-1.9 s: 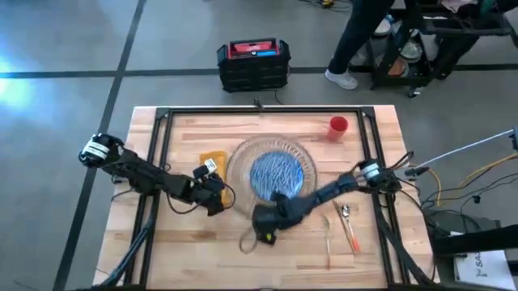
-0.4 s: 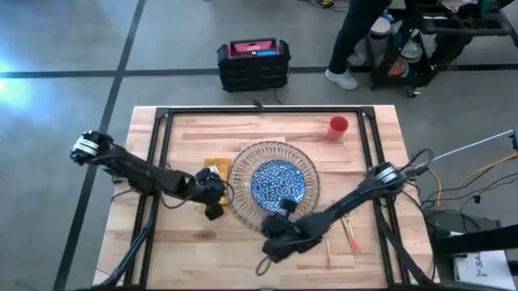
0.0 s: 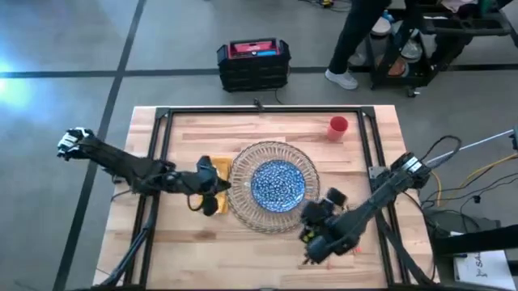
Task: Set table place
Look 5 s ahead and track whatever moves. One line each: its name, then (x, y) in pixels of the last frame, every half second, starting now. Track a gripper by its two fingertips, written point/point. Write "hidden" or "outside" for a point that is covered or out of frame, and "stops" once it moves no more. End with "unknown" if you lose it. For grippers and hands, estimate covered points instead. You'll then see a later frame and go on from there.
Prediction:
orange-handled fork: (327, 242) hidden hidden hidden hidden (224, 191) (214, 192) stops
left gripper: (231, 184)/(231, 187) (230, 188)/(230, 190) (231, 186)/(231, 188) (231, 186)/(231, 188) (222, 187)/(222, 190) (210, 186)/(210, 189) (206, 186)/(206, 188) (206, 186)/(206, 188) (206, 186)/(206, 188) (203, 187)/(203, 189) (200, 187)/(200, 190)
right gripper: (312, 229)/(325, 224) (323, 237)/(335, 234) (325, 241)/(329, 240) (320, 241)/(323, 240) (265, 212)/(268, 211) (222, 190)/(225, 189) (212, 188)/(215, 187) (211, 187)/(217, 186) (210, 186)/(219, 185) (230, 188)/(239, 185) (267, 198)/(277, 194)

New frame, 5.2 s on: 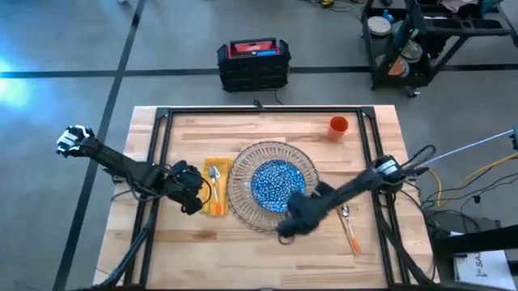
orange-handled spoon: (350, 227) (350, 227) (350, 227) (350, 227) (350, 227) hidden hidden hidden (322, 192) (316, 186) (312, 183)
left gripper: (200, 186)/(200, 189) (199, 173)/(202, 182) (206, 170)/(215, 177) (209, 171)/(216, 177) (212, 172)/(217, 176) (213, 171)/(217, 175) (213, 170)/(215, 174) stops
right gripper: (291, 213)/(302, 209) (303, 228)/(314, 224) (300, 230)/(311, 226) (309, 229)/(319, 225) (317, 227)/(328, 223) (328, 227)/(337, 224) (338, 227)/(347, 224) (345, 226)/(351, 225) (331, 207)/(334, 206) (315, 187)/(318, 186) (310, 184)/(315, 182)

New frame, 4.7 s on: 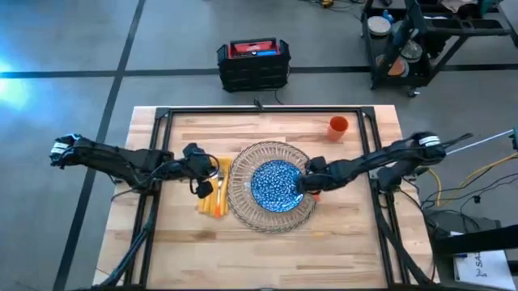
orange-handled knife: (338, 234) (339, 237) (342, 238) (342, 242) (340, 246) (338, 248) (338, 248) (338, 248) hidden hidden hidden
right gripper: (311, 183)/(314, 182) (309, 185)/(316, 183) (338, 217)/(344, 213) (339, 228)/(347, 226) (336, 233)/(345, 231) (337, 234)/(346, 233) (334, 252)/(343, 252) (334, 253)/(339, 253) (332, 240)/(337, 239) (332, 233)/(336, 232) (333, 235)/(337, 234)

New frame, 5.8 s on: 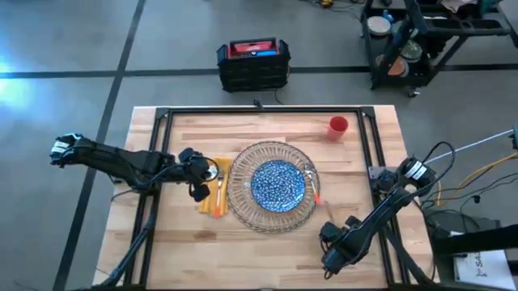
orange-handled knife: (335, 229) (333, 233) (327, 242) (325, 244) (324, 244) (324, 244) (324, 244) hidden hidden hidden (321, 252)
right gripper: (335, 239)/(340, 238) (333, 239)/(342, 235) (326, 251)/(338, 247) (321, 247)/(331, 245) (319, 246)/(329, 244) (321, 246)/(329, 245) (321, 238)/(333, 236) (319, 240)/(332, 237) (318, 247)/(329, 244) (319, 247)/(323, 246) (319, 251)/(323, 250)

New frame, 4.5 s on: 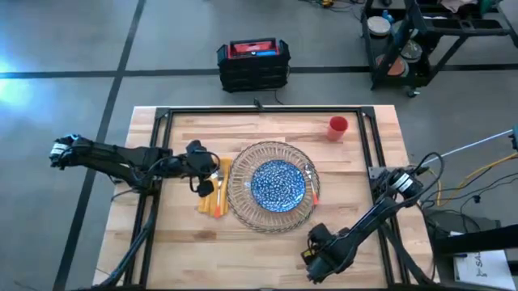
orange-handled knife: hidden (321, 252) hidden (307, 186) (304, 186) (300, 186) stops
red plastic cup: (337, 129) (337, 129) (337, 129) (337, 129) (337, 129) (337, 129) (337, 129) (337, 129) (339, 130) (324, 134) (312, 140)
left gripper: (216, 165)/(218, 168) (216, 165)/(218, 168) (218, 165)/(220, 168) (218, 165)/(220, 168) (217, 165)/(218, 168) (216, 165)/(218, 168) (218, 165)/(220, 168) (221, 166)/(223, 169) (223, 165)/(224, 168) (225, 163)/(227, 167) (227, 162)/(228, 166)
right gripper: (319, 247)/(323, 246) (319, 251)/(323, 250) (310, 224)/(314, 224) (304, 194)/(308, 193) (301, 186)/(306, 185) (296, 186)/(303, 184) (308, 166)/(317, 162) (323, 142)/(336, 135) (331, 135)/(346, 126) (317, 140)/(332, 131) (305, 145)/(320, 136)

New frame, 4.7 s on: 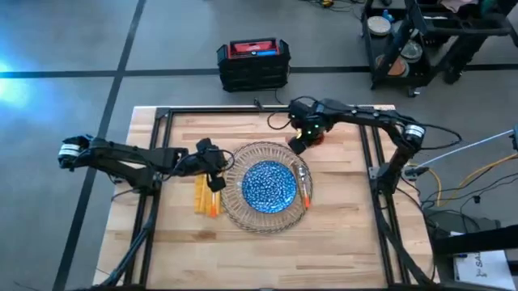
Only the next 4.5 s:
left gripper: (227, 162)/(228, 166) (227, 162)/(228, 166) (227, 162)/(229, 166) (197, 161)/(197, 163) (206, 168)/(206, 170) (214, 175)/(214, 177) (214, 171)/(214, 174) (215, 166)/(215, 168) (215, 169)/(215, 171) (213, 172)/(213, 175)
right gripper: (306, 142)/(321, 133) (304, 146)/(319, 137) (302, 146)/(321, 134) (342, 163)/(347, 154) (342, 171)/(345, 163) (342, 180)/(343, 173) (343, 168)/(344, 162) (332, 169)/(333, 163) (323, 163)/(323, 158) (324, 160)/(325, 156)

